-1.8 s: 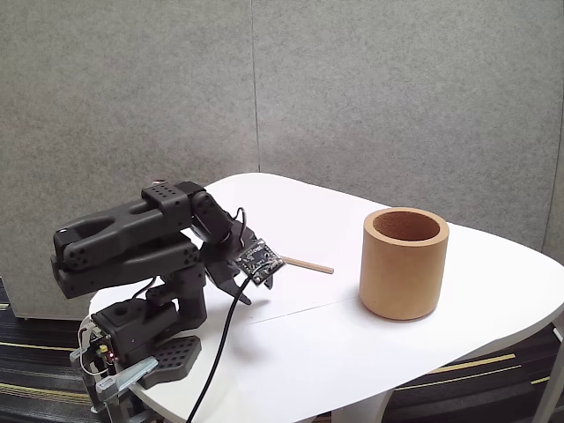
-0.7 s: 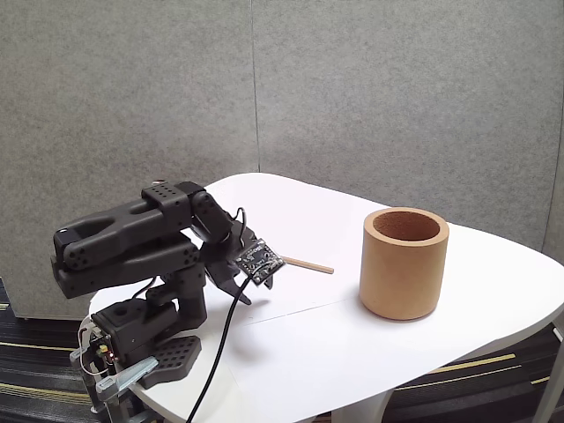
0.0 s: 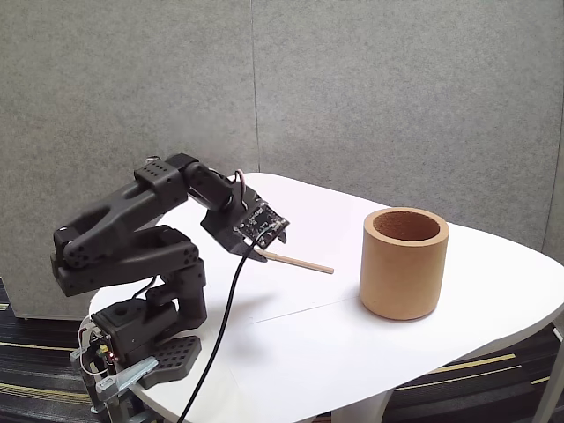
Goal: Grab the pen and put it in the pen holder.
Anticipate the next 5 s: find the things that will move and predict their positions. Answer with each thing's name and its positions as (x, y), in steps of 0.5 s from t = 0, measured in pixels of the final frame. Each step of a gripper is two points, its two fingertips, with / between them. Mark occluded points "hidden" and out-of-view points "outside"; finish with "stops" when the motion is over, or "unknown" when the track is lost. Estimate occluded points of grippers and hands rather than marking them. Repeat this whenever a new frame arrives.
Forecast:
wooden pen: (291, 261) (291, 261) (291, 261) (291, 261) (291, 261) (291, 261) (291, 261) (288, 263) (285, 265) (283, 253) (306, 182)
gripper: (270, 270)/(276, 257) (293, 218)/(297, 207) (265, 247)/(269, 240) (272, 260)/(276, 252) (276, 260)/(285, 242) (272, 274)/(278, 259) (268, 281)/(273, 267) (268, 280)/(269, 277) (266, 278)/(266, 278) (270, 266)/(270, 266) (299, 189)/(299, 189)

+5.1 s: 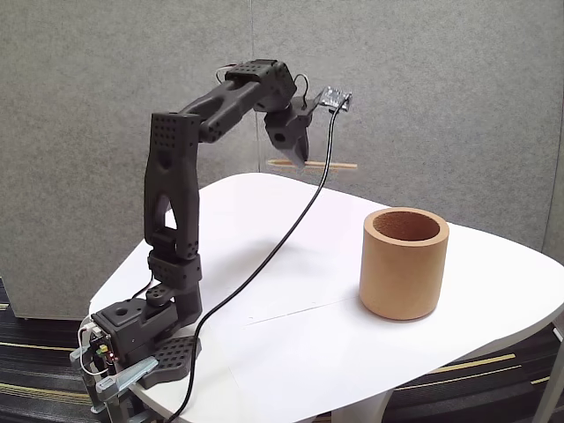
wooden pen: (312, 165) (363, 115) (423, 78) (439, 119) (431, 141) (423, 164) (420, 187) (422, 213) (425, 239) stops
gripper: (305, 171)/(305, 171) (352, 128)/(352, 128) (415, 93)/(415, 93) (437, 129)/(437, 129) (416, 168)/(416, 168) (422, 164)/(422, 164) (424, 200)/(424, 200) (430, 215)/(430, 215) (431, 215)/(425, 210) (432, 215)/(423, 208) (442, 182)/(432, 175)

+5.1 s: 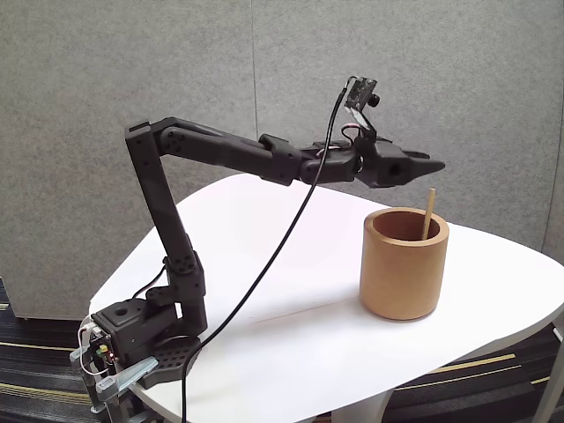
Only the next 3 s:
gripper: (445, 161)/(435, 156) (417, 70)/(405, 67) (337, 112)/(332, 99) (287, 232)/(288, 216) (255, 295)/(261, 282) (251, 304)/(258, 291) (251, 304)/(258, 291)

